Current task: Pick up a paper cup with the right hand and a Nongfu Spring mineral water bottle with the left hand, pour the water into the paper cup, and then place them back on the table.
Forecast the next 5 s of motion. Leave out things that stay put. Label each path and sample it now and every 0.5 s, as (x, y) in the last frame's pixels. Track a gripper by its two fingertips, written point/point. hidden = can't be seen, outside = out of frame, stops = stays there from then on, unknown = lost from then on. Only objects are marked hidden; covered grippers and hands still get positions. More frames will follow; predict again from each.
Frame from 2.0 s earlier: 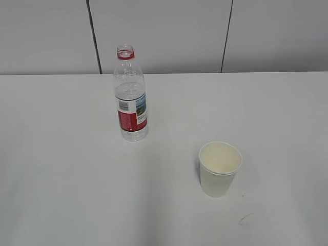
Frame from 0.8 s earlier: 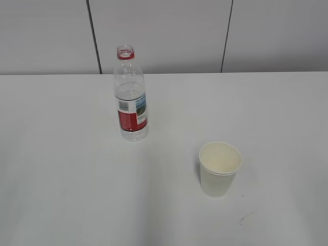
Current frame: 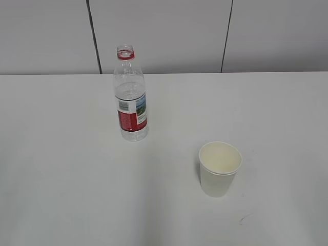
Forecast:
robot's left gripper: outside outside outside outside outside outside outside outside outside outside/(8, 86) outside/(22, 92)
robot's right gripper: outside outside outside outside outside outside outside outside (324, 97)/outside (290, 130)/(319, 122) (278, 190)/(304, 180)

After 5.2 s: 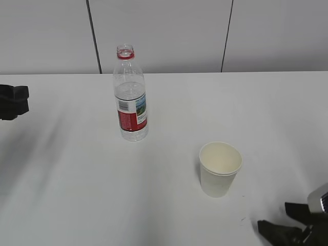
white paper cup: (219, 169) (219, 169) (219, 169) (219, 169) (219, 169) (219, 168) (216, 166) (210, 165) (210, 162) (212, 119) (214, 106)
robot's left gripper: outside/(22, 90) (9, 96)/(32, 98) (33, 98)/(54, 102) (62, 127)/(79, 134) (68, 128)/(84, 137) (70, 135)/(85, 144) (70, 136)/(86, 145) (70, 136)/(85, 145) (69, 136)/(85, 145) (74, 129)/(89, 139) (95, 111)/(109, 122)
robot's right gripper: (263, 225)/(285, 210) (252, 245)/(271, 225) (247, 241)/(263, 218) (246, 235)/(262, 210) (235, 211)/(249, 188) (223, 191)/(236, 170) (216, 192)/(227, 170) (201, 186)/(212, 164) (200, 179)/(209, 160) (202, 127)/(212, 114) (203, 117)/(214, 106)

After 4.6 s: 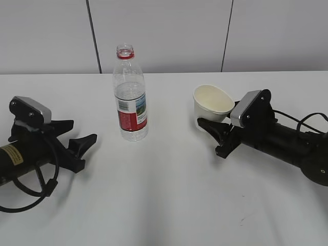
clear water bottle with red label: (131, 96) (131, 96) (131, 94) (131, 94) (126, 91) (130, 93) (132, 92) (134, 89) (135, 85) (139, 84) (141, 84)
white paper cup: (212, 108) (215, 105) (215, 105) (215, 105) (215, 105) (210, 109) (206, 113) (203, 115) (201, 118) stops
robot's left gripper: (76, 127)/(91, 137) (102, 111)/(117, 123) (115, 111)/(132, 121) (128, 110)/(144, 120) (126, 107)/(138, 112) (130, 109)/(139, 114) (126, 108)/(135, 116) (119, 98)/(128, 108) (122, 95)/(130, 106) (124, 87)/(131, 99) (125, 85)/(130, 99)
robot's right gripper: (202, 121)/(212, 109) (203, 117)/(214, 106) (203, 117)/(214, 106) (203, 117)/(214, 106) (203, 117)/(214, 106) (198, 121)/(208, 110) (197, 132)/(206, 119) (195, 136)/(202, 124) (193, 133)/(200, 121) stops

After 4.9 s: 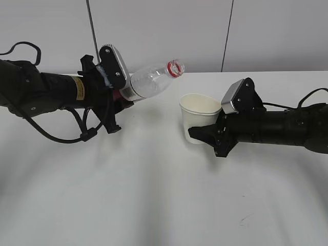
clear water bottle with red label: (141, 85) (141, 82) (142, 78) (143, 75) (144, 73) (148, 73) (149, 75) (150, 74) stops
white paper cup: (200, 118) (199, 120) (198, 121) (198, 121) (197, 121) (196, 121) (195, 121) (195, 123) (194, 127) (194, 128) (193, 129)
robot's left gripper: (125, 87)/(130, 100) (125, 80)/(130, 94) (131, 71)/(135, 86) (130, 63)/(134, 78) (130, 61)/(133, 77) (133, 59)/(135, 75) (133, 58)/(134, 73) (135, 54)/(135, 69) (136, 53)/(136, 68) (136, 52)/(136, 67) (137, 50)/(137, 65)
robot's right gripper: (192, 131)/(199, 120) (192, 133)/(199, 121) (191, 133)/(198, 121) (191, 134)/(197, 122) (190, 135)/(197, 122) (189, 135)/(195, 122) (188, 135)/(194, 122) (188, 137)/(194, 124) (188, 140)/(193, 127) (188, 142)/(193, 129) (188, 143)/(193, 130)

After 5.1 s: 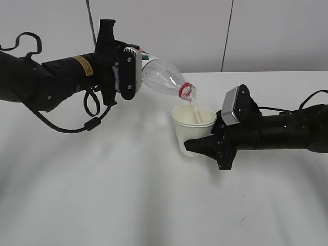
clear water bottle with red label: (152, 72) (152, 72) (150, 68) (147, 59) (144, 50) (136, 45) (123, 53) (120, 70) (132, 85) (141, 99) (143, 107)
white paper cup: (193, 130) (193, 130) (194, 128) (196, 122) (198, 116) (202, 106) (210, 92) (217, 87) (219, 96) (219, 103) (218, 106)
robot's left gripper: (137, 50)/(137, 65) (137, 49)/(137, 63) (137, 48)/(137, 63) (137, 48)/(136, 63) (127, 44)/(131, 59) (123, 46)/(134, 56) (116, 75)/(128, 81) (120, 86)/(132, 90) (132, 104)/(143, 110) (140, 114)/(149, 121) (142, 123)/(151, 130)
robot's right gripper: (188, 144)/(193, 130) (188, 144)/(192, 131) (188, 145)/(192, 131) (188, 145)/(192, 131) (188, 133)/(195, 121) (191, 120)/(200, 109) (200, 102)/(210, 94) (206, 98)/(218, 90) (208, 107)/(220, 100) (209, 110)/(220, 103) (208, 117)/(220, 110)

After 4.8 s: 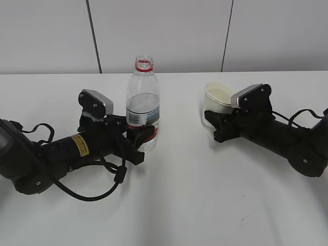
clear water bottle with red label: (143, 107) (143, 107) (143, 106) (141, 107) (139, 107) (134, 105) stops
robot's left gripper: (142, 123)/(151, 130) (141, 122)/(152, 130) (140, 122)/(153, 131) (139, 119)/(154, 130) (125, 123)/(142, 134) (100, 128)/(118, 138) (46, 117)/(71, 122) (23, 99)/(49, 100) (13, 81)/(37, 85) outside/(14, 87) outside/(3, 101)
robot's right gripper: (208, 114)/(220, 107) (208, 117)/(220, 110) (208, 117)/(220, 110) (205, 121)/(223, 111) (206, 123)/(224, 113) (218, 126)/(239, 118) (260, 117)/(285, 113) (278, 98)/(303, 98) (281, 87)/(307, 87) (295, 87)/(323, 86) (303, 94)/outside

